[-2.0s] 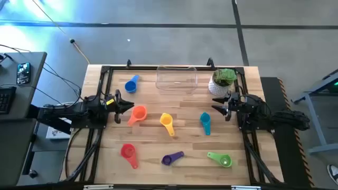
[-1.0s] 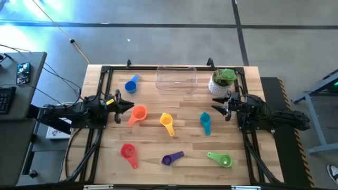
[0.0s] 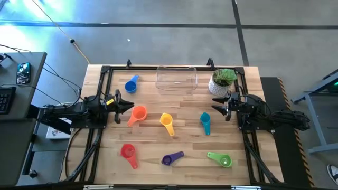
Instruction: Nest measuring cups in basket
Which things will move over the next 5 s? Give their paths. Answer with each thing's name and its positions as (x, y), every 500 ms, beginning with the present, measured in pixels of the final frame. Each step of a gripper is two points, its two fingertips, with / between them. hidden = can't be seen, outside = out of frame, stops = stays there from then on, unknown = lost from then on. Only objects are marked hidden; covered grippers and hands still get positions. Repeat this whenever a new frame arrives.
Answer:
robot's left gripper: (134, 105)/(134, 106) (134, 105)/(134, 106) (134, 105)/(134, 106) (134, 105)/(134, 106) (134, 105)/(134, 106) (134, 104)/(134, 105) (134, 103)/(134, 103) (123, 94)/(123, 95) (126, 89)/(124, 94) (130, 109)/(129, 113) (121, 129)/(119, 132)

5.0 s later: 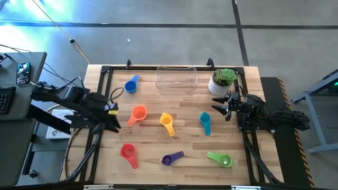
red measuring cup: (129, 155) (129, 155) (129, 155) (129, 155) (129, 155) (129, 155) (127, 150) (128, 132) (130, 117) (133, 114) (135, 115)
robot's left gripper: (121, 129)/(119, 132) (122, 133)/(121, 137) (132, 139)/(131, 143) (131, 143)/(130, 147) (131, 142)/(131, 146) (131, 143)/(130, 145) (129, 141)/(128, 141) (134, 122)/(134, 122) (140, 107)/(140, 107) (142, 108)/(142, 108) (143, 109)/(143, 109)

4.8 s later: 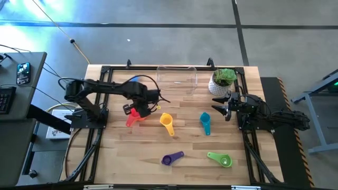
robot's left gripper: (142, 109)/(142, 109) (144, 109)/(144, 109) (144, 109)/(144, 109) (145, 109)/(144, 109) (140, 109)/(140, 110) (143, 122)/(143, 123) (141, 127)/(142, 128) (137, 126)/(137, 127) (134, 126)/(135, 127) (133, 127)/(134, 127) (140, 122)/(141, 123)

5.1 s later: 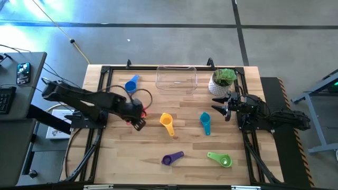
robot's left gripper: (139, 120)/(140, 121) (122, 108)/(123, 108) (119, 110)/(120, 110) (118, 111)/(119, 112) (122, 113)/(123, 114) (127, 114)/(128, 115) (132, 117)/(132, 118) (139, 122)/(140, 122) (140, 124)/(140, 124) (136, 118)/(137, 118) (134, 112)/(134, 113)
robot's right gripper: (211, 106)/(212, 100) (212, 102)/(212, 98) (222, 94)/(219, 90) (209, 90)/(210, 86) (190, 93)/(193, 91) (178, 102)/(182, 100) (175, 106)/(180, 103) (176, 105)/(180, 103) (175, 107)/(179, 104) (174, 104)/(179, 100) (170, 112)/(175, 109)

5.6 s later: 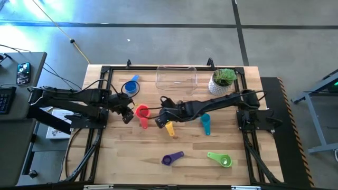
yellow measuring cup: (167, 123) (167, 123) (167, 123) (168, 125) (164, 125) (148, 115) (144, 106) (141, 103) (141, 114) stops
robot's left gripper: (133, 112)/(133, 113) (132, 112)/(133, 113) (132, 112)/(133, 113) (132, 112)/(133, 113) (129, 113)/(130, 114) (128, 111)/(128, 112) (125, 109)/(125, 110) stops
robot's right gripper: (160, 115)/(166, 110) (165, 117)/(171, 113) (169, 118)/(175, 114) (172, 119)/(172, 119) (166, 120)/(166, 120) (152, 110)/(152, 110) (148, 100)/(148, 100) (146, 98)/(146, 98) (145, 109)/(145, 109) (147, 111)/(147, 111) (147, 110)/(148, 110)

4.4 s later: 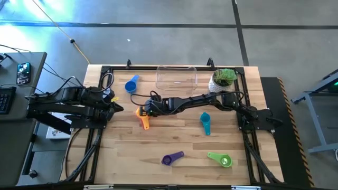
red measuring cup: (143, 115) (143, 115) (143, 115) (143, 115) (143, 115) (143, 115) (145, 115) (150, 115) (158, 116) stops
orange measuring cup: (143, 116) (143, 116) (143, 115) (143, 115) (143, 115) (143, 115) (145, 115) (150, 115) (158, 116) stops
yellow measuring cup: (143, 117) (142, 116) (143, 115) (143, 115) (143, 115) (143, 115) (145, 115) (151, 115) (159, 116) stops
robot's left gripper: (123, 109)/(123, 109) (123, 109)/(123, 109) (123, 109)/(123, 110) (123, 109)/(123, 109) (124, 111)/(125, 112) (129, 111)/(129, 112) (132, 113)/(133, 114) (142, 114)/(143, 115) (150, 115)/(151, 115) (143, 104)/(144, 104) (135, 90)/(136, 90)
robot's right gripper: (147, 111)/(147, 111) (147, 111)/(148, 111) (147, 109)/(149, 109) (149, 103)/(151, 102) (152, 93)/(155, 92) (155, 87)/(157, 85) (163, 81)/(164, 79) (167, 75)/(169, 73) (171, 74)/(172, 72) (169, 80)/(171, 78) (165, 90)/(167, 89)

